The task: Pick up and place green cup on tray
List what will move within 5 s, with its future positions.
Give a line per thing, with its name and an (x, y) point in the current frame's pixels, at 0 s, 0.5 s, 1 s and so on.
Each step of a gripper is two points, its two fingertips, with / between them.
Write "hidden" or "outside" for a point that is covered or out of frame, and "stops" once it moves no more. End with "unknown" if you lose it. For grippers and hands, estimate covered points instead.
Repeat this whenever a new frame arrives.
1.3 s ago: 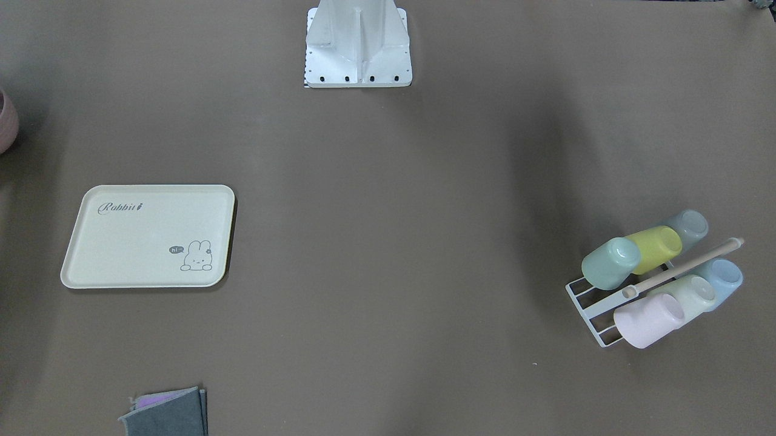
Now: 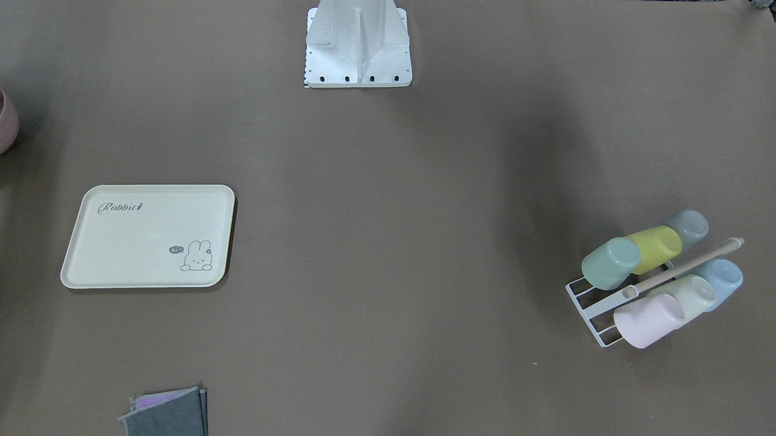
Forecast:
cream rabbit tray: (149, 236) (149, 236) (149, 236) (149, 236) (149, 236) (149, 236) (149, 236) (149, 236) (149, 236) (147, 240) (178, 238)
robot's left gripper: outside outside outside outside outside/(734, 180) (724, 200)/(670, 180) (697, 206)/(659, 186) (657, 224)/(652, 198) (610, 235)/(630, 206) (601, 247)/(627, 218) (598, 260)/(625, 232)
robot's right gripper: outside outside outside outside (16, 219)/outside (57, 231)/(9, 225) (74, 231)/(28, 226) (81, 239)/(38, 234) (89, 238)/(50, 234) (82, 236)/(68, 235) (84, 231)/(82, 231)

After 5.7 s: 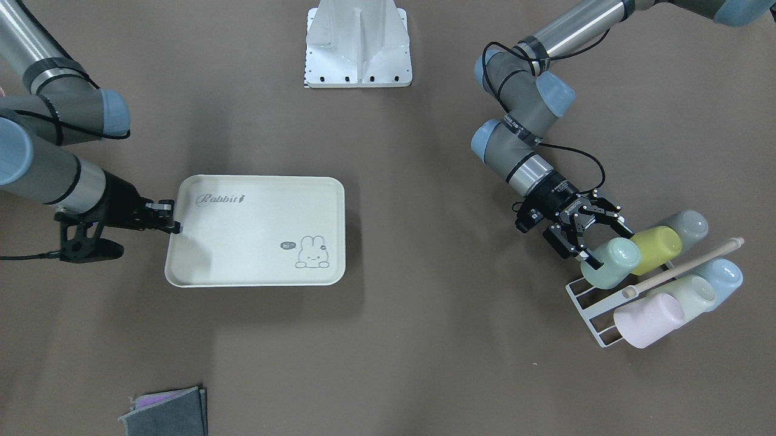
cream rabbit tray: (257, 231) (323, 228) (372, 226) (381, 224) stops
green cup: (610, 263) (610, 263) (610, 263) (610, 263) (610, 263) (611, 263) (612, 262) (613, 262) (619, 261) (629, 253) (641, 244)
robot's left gripper: (601, 266)/(629, 239) (604, 270)/(632, 244) (604, 272)/(632, 245) (603, 275)/(631, 248) (602, 276)/(631, 250) (602, 278)/(630, 252) (604, 278)/(630, 254) (608, 277)/(630, 257) (614, 276)/(636, 256) (620, 271)/(643, 250) (633, 262)/(656, 241)
robot's right gripper: (181, 229)/(179, 229) (257, 221)/(255, 221) (301, 230)/(299, 231) (311, 230)/(309, 231) (301, 231)/(285, 234) (211, 235)/(166, 239) (13, 210)/outside outside outside outside outside

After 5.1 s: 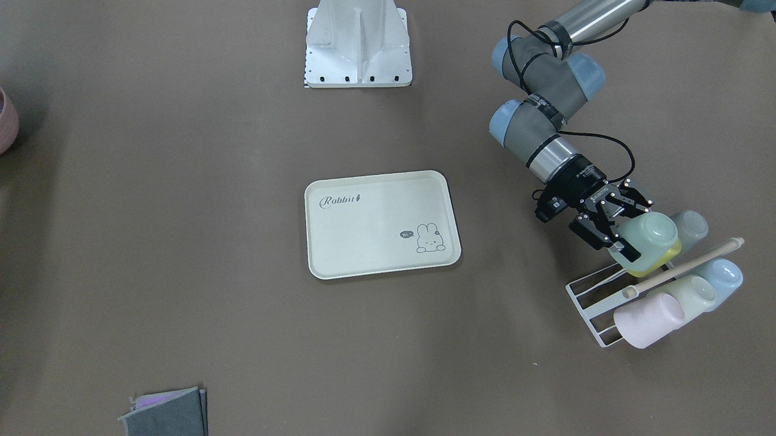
green cup: (644, 241) (625, 245) (606, 249) (557, 241) (508, 228) (463, 204) (418, 180) (402, 182) (397, 195) (387, 203) (372, 203)
robot's left gripper: (637, 259)/(661, 237) (627, 259)/(654, 240) (596, 265)/(623, 251) (557, 257)/(580, 252) (498, 239)/(507, 237) (457, 214)/(449, 205) (425, 198)/(407, 176) (397, 200)/(379, 173) (401, 217)/(384, 191) (391, 224)/(375, 199) (370, 222)/(357, 197)

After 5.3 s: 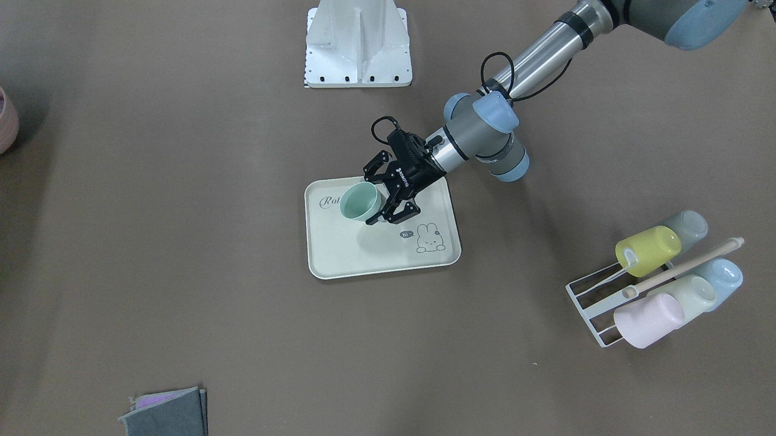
green cup: (363, 203) (366, 201) (368, 198) (371, 196) (372, 196) (373, 196) (381, 198) (387, 200) (391, 199) stops
robot's left gripper: (366, 220)/(354, 194) (365, 217)/(354, 190) (369, 215)/(358, 188) (372, 213)/(361, 187) (371, 211)/(360, 184) (373, 213)/(361, 186) (375, 218)/(363, 192) (390, 222)/(374, 188) (402, 220)/(385, 185) (397, 202)/(380, 165) (407, 220)/(383, 182)

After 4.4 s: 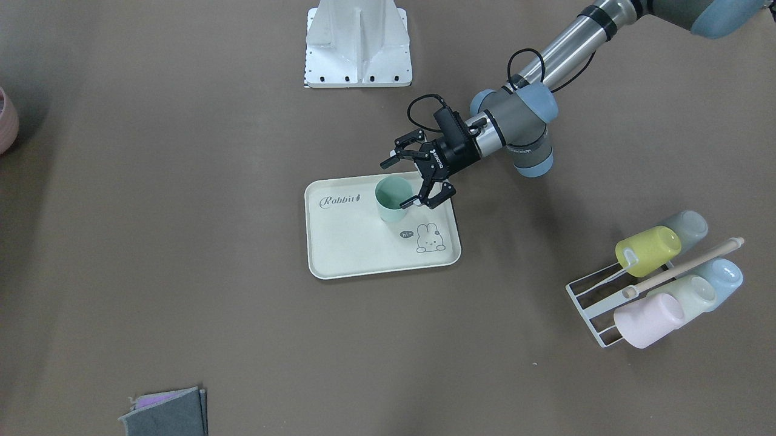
robot's left gripper: (399, 204)/(381, 167) (403, 215)/(381, 177) (453, 259)/(419, 226) (549, 288)/(499, 264) (707, 279)/(636, 268) outside/(730, 234) outside outside outside outside outside

